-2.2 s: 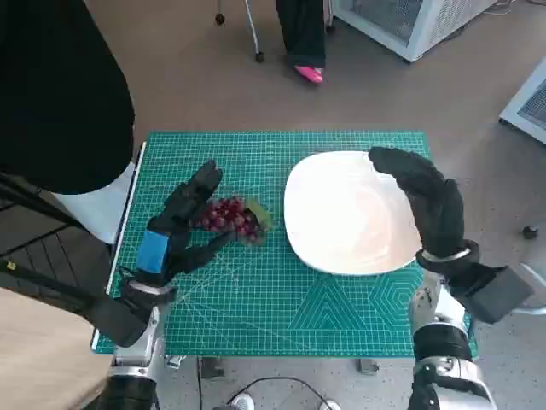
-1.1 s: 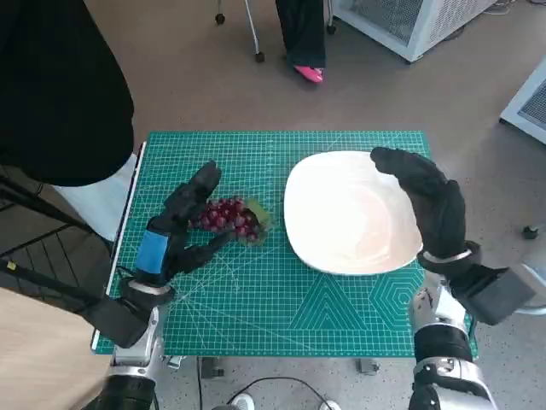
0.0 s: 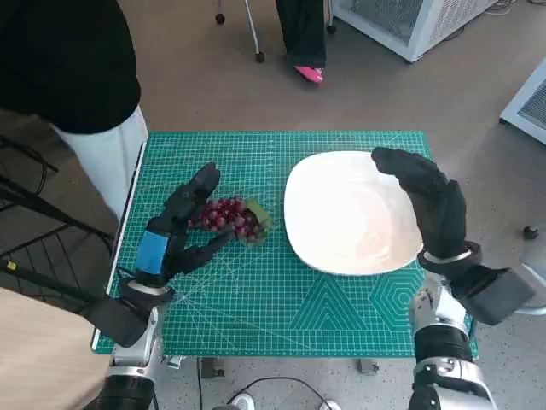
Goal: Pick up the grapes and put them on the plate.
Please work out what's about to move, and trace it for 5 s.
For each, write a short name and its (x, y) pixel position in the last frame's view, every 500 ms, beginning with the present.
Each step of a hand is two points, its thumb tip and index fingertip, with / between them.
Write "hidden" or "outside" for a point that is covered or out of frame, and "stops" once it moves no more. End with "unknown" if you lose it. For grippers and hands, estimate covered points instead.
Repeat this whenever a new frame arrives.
left black-gloved robot hand: (232, 234)/(218, 173) (232, 234)/(217, 172) (232, 234)/(217, 172) (229, 234)/(214, 170) (218, 235)/(210, 163) (219, 234)/(218, 165) (230, 233)/(234, 176) (237, 233)/(243, 184) (236, 234)/(242, 187) (233, 234)/(242, 190) (230, 234)/(242, 194)

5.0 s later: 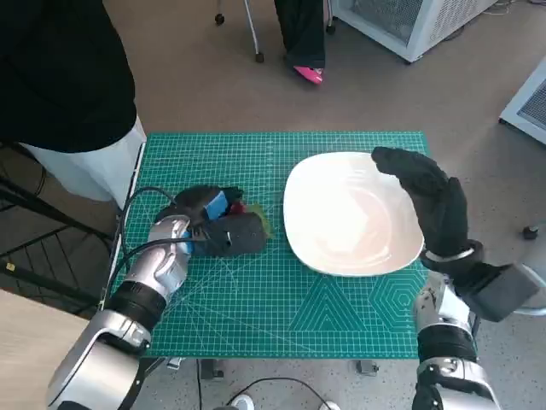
bunch of red grapes: (224, 219) (226, 221) (224, 221) (224, 221) (224, 215) (225, 204) (227, 197) (229, 194) (248, 191) (283, 196) (318, 201)
left black-gloved robot hand: (230, 234)/(242, 194) (231, 233)/(243, 203) (231, 232)/(241, 205) (231, 232)/(240, 205) (231, 225)/(241, 198) (234, 213)/(244, 185) (236, 206)/(247, 177) (239, 203)/(250, 173) (259, 199)/(270, 168) (296, 204)/(309, 174) (333, 209)/(348, 180)
right black-gloved robot hand: (454, 179)/(374, 154) (454, 179)/(374, 154) (454, 179)/(374, 154) (454, 179)/(374, 154) (456, 178)/(375, 153) (461, 177)/(380, 152) (464, 177)/(382, 151) (466, 176)/(384, 150) (471, 177)/(389, 150) (483, 183)/(399, 151) (494, 188)/(409, 151)

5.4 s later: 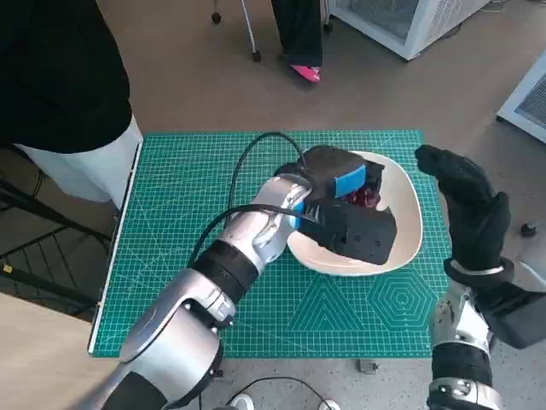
bunch of red grapes: (346, 205) (344, 211) (340, 215) (334, 220) stops
left black-gloved robot hand: (363, 214)/(379, 185) (361, 218)/(375, 188) (363, 218)/(373, 185) (364, 215)/(376, 173) (361, 208)/(375, 162) (335, 182)/(354, 129) (285, 173)/(300, 110) (241, 188)/(247, 122) (219, 204)/(217, 138) (215, 208)/(212, 142) (211, 212)/(207, 146)
right black-gloved robot hand: (502, 193)/(417, 152) (501, 191)/(415, 150) (499, 190)/(413, 150) (496, 189)/(411, 150) (494, 188)/(408, 150) (484, 184)/(400, 148) (466, 177)/(386, 145) (453, 174)/(375, 145) (452, 173)/(373, 146) (449, 174)/(370, 148) (445, 175)/(367, 149)

